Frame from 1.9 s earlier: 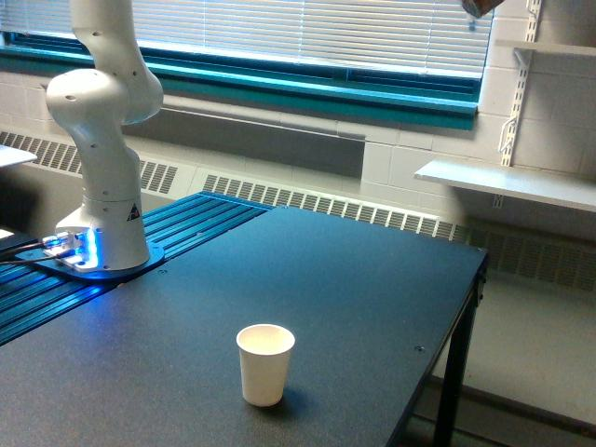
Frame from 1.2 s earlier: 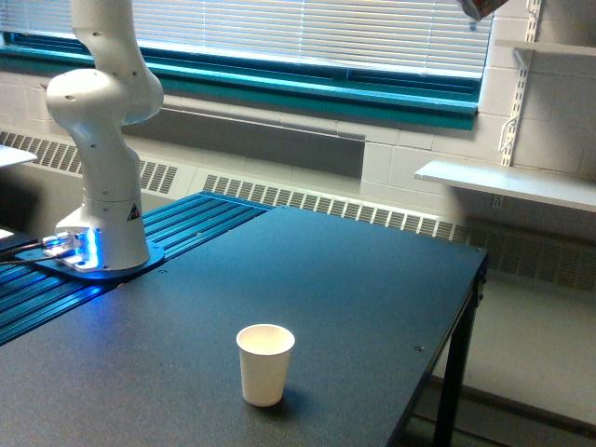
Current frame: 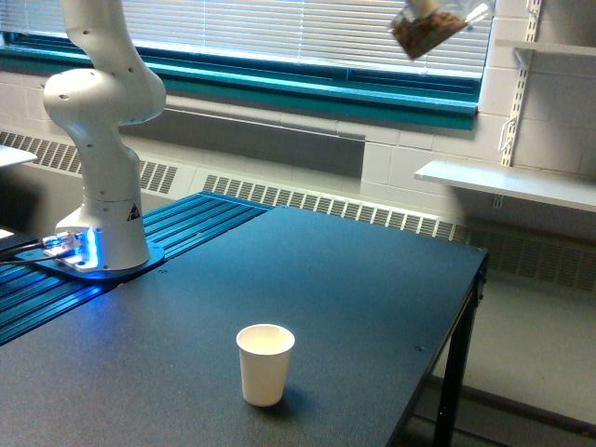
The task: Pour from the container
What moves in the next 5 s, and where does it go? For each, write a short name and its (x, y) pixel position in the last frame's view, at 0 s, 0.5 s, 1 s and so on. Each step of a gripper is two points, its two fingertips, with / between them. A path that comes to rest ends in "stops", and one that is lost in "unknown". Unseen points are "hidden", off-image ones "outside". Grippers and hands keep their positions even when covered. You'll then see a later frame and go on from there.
clear plastic container: (439, 17) (392, 34) (341, 71) (307, 125) (279, 173) (270, 197) (261, 221) (253, 236) (246, 248) (239, 259) (237, 266)
brown almonds: (427, 33) (379, 50) (328, 92) (294, 141) (266, 185) (257, 207) (249, 228) (242, 242) (237, 252) (231, 263) (230, 270)
gripper: (438, 21)/(439, 22) (390, 40)/(392, 42) (336, 87)/(339, 88) (297, 142)/(300, 142) (272, 184)/(276, 183) (257, 211)/(261, 210) (253, 232)/(257, 231) (249, 243)/(253, 243) (235, 258)/(240, 258) (230, 265)/(234, 265) (228, 273)/(233, 272)

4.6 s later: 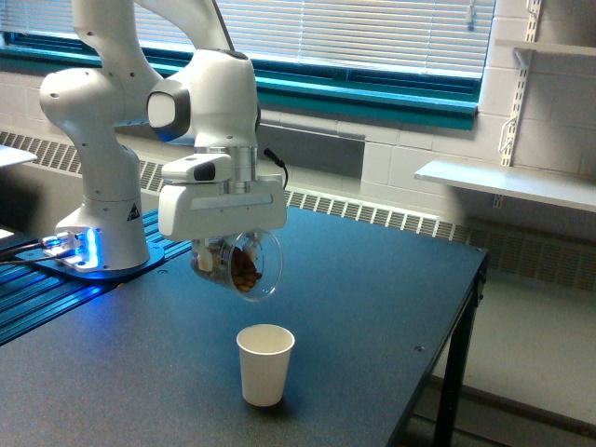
clear plastic container: (237, 262) (237, 268) (237, 274) (238, 279) (238, 281) (240, 284) (240, 289) (242, 293) stops
brown almonds: (230, 265) (230, 271) (229, 277) (229, 282) (230, 284) (233, 288) (234, 295) (236, 299) (240, 301) stops
gripper: (230, 266)/(234, 266) (228, 274)/(233, 273) (229, 280)/(233, 279) (229, 281)/(233, 280) (229, 283)/(234, 282) (230, 285)/(234, 285) (232, 290)/(237, 289) stops

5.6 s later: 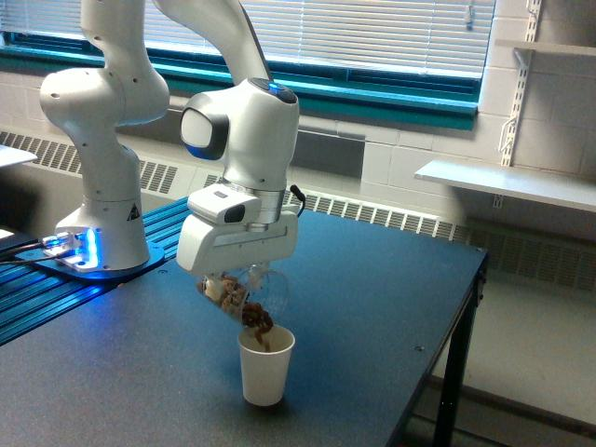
clear plastic container: (243, 294) (242, 293) (239, 292) (240, 291) (239, 289) (237, 287) (234, 284) (231, 281) (229, 279) stops
brown almonds: (240, 305) (239, 306) (238, 308) (244, 318) (250, 332) (254, 345) (258, 355) (260, 361) (262, 366) (263, 371) (264, 374)
gripper: (234, 293)/(238, 292) (233, 291)/(237, 290) (230, 291)/(234, 290) (229, 290)/(233, 289) (230, 288)/(234, 287) (228, 286)/(232, 285) (225, 283)/(229, 282) (222, 280)/(226, 279) (216, 278)/(219, 277) stops

